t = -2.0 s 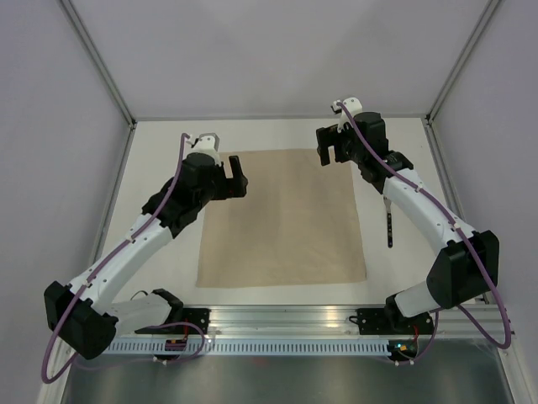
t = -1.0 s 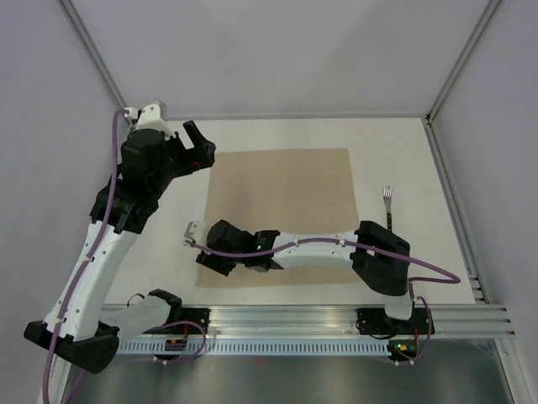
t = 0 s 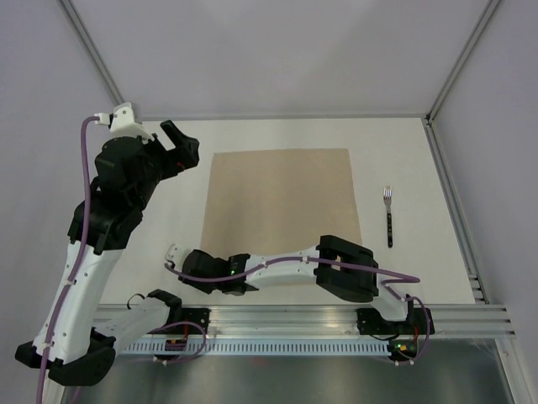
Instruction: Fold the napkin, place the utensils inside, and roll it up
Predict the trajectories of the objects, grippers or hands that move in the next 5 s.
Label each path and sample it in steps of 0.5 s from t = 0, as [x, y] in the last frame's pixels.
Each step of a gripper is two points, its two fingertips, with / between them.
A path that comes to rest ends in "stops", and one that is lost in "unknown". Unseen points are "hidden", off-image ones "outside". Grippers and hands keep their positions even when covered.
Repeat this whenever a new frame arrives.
beige napkin: [282, 218] [282, 218] [282, 218] [282, 218] [282, 218] [282, 218] [282, 218] [282, 218] [282, 218] [273, 222] [268, 225]
robot's right gripper: [197, 280]/[201, 271] [195, 292]/[199, 283] [195, 290]/[200, 279] [196, 285]/[197, 282] [196, 273]/[196, 273] [189, 279]/[192, 271] [196, 284]/[200, 275] [196, 283]/[200, 274] [197, 276]/[197, 275] [187, 273]/[187, 273] [186, 276]/[186, 276]

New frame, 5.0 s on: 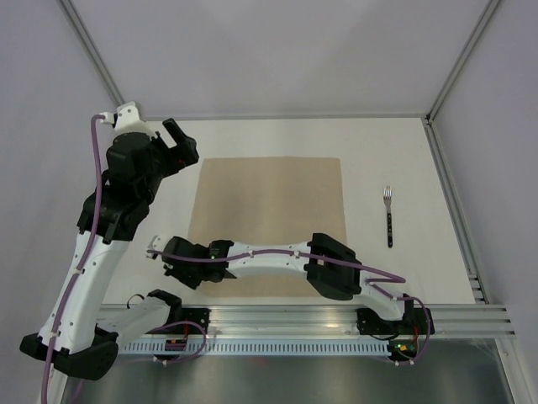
beige napkin: [268, 226] [273, 223] [282, 217] [287, 213] [290, 210] [292, 208] [295, 207] [296, 206] [297, 205] stops
robot's left gripper: [162, 153]/[192, 140] [168, 142]/[198, 130] [177, 137]/[207, 125] [189, 134]/[217, 123] [203, 143]/[229, 132] [213, 150]/[236, 140] [215, 149]/[238, 140] [214, 149]/[237, 139] [215, 149]/[237, 140] stops
robot's right gripper: [186, 276]/[186, 276] [215, 223]/[215, 223] [251, 191]/[251, 191] [278, 168]/[278, 168] [294, 165]/[294, 165] [303, 163]/[303, 163] [312, 156]/[312, 156] [317, 154]/[317, 154] [320, 152]/[320, 152] [324, 149]/[324, 149] [326, 149]/[326, 149]

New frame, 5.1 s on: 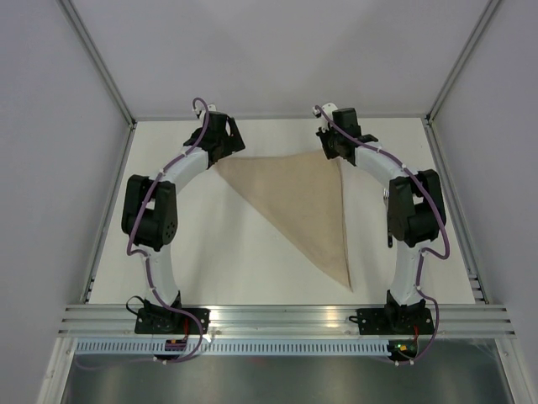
robot's left gripper: [217, 154]/[239, 145] [217, 155]/[239, 146] [217, 155]/[239, 146] [217, 156]/[239, 147] [227, 154]/[248, 143] [250, 174]/[264, 163] [250, 178]/[263, 166] [243, 184]/[257, 172] [235, 189]/[249, 176] [238, 182]/[253, 168] [245, 138]/[260, 128]
robot's right gripper: [328, 149]/[328, 149] [331, 147]/[331, 147] [333, 152]/[333, 152] [335, 157]/[339, 155] [344, 143]/[349, 141] [358, 165]/[358, 165] [329, 212]/[329, 212] [328, 232]/[328, 232] [326, 234]/[326, 234] [329, 216]/[330, 215] [387, 197]/[397, 196]

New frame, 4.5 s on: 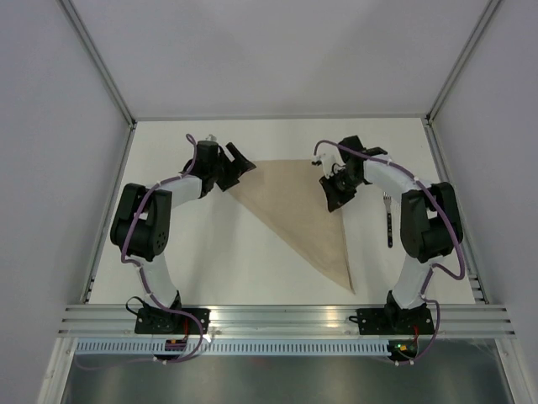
black-handled fork: [388, 216] [388, 216] [388, 216] [391, 212] [373, 185] [298, 189] [270, 205] [268, 213] stops
robot's left gripper: [239, 180]/[254, 166] [245, 138]/[260, 128] [246, 147]/[260, 137] [245, 149]/[260, 139] [238, 145]/[254, 135] [213, 134]/[232, 120] [203, 137]/[222, 122] stops
robot's right gripper: [331, 209]/[332, 208] [386, 201]/[397, 199] [388, 217]/[399, 216] [390, 221]/[394, 221] [382, 181]/[382, 181] [293, 195]/[293, 195] [274, 211]/[274, 211] [272, 215]/[272, 215] stops

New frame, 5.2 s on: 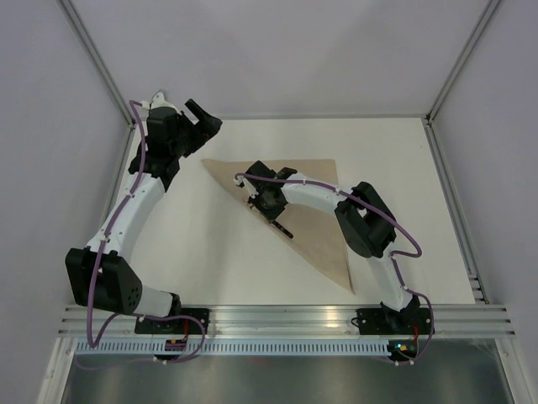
robot's left gripper: [200, 138]/[219, 122] [196, 145]/[214, 128] [201, 166]/[215, 151] [206, 174]/[218, 161] [207, 171]/[215, 161] [207, 169]/[212, 163] [209, 168]/[211, 165] [216, 167]/[218, 165] [225, 157]/[225, 157] [256, 169]/[256, 169] [271, 194]/[271, 194]
robot's right gripper: [270, 220]/[272, 218] [263, 212]/[267, 208] [267, 194]/[272, 190] [280, 189]/[284, 187] [288, 188]/[291, 187] [292, 192]/[294, 191] [294, 192]/[295, 191] [296, 189]/[297, 188] [298, 186]/[300, 185] [305, 182]/[306, 181] [313, 184]/[314, 183]

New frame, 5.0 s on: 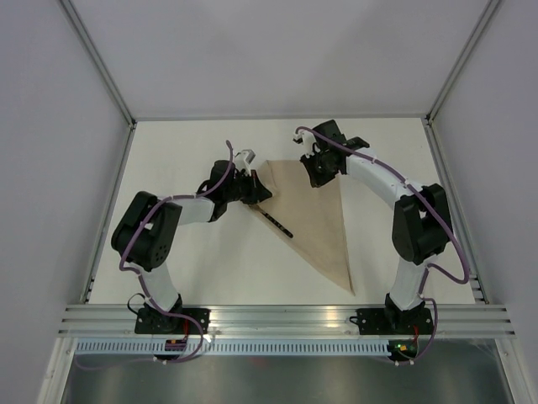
robot's left gripper: [272, 194]/[272, 194] [278, 207]/[278, 207] [282, 215]/[282, 215] [278, 214]/[283, 217] [276, 212]/[286, 217] [275, 214]/[284, 219] [274, 216]/[284, 221] [273, 215]/[286, 223] [266, 201]/[279, 204] [267, 197]/[277, 197] [269, 205]/[278, 204]
robot's right gripper: [313, 184]/[314, 183] [314, 188]/[316, 187] [315, 190]/[316, 189] [314, 190]/[316, 189] [310, 192]/[312, 191] [297, 193]/[298, 192] [295, 202]/[296, 201] [295, 203]/[296, 202] [291, 204]/[292, 204] [294, 224]/[294, 223] [298, 229]/[298, 229]

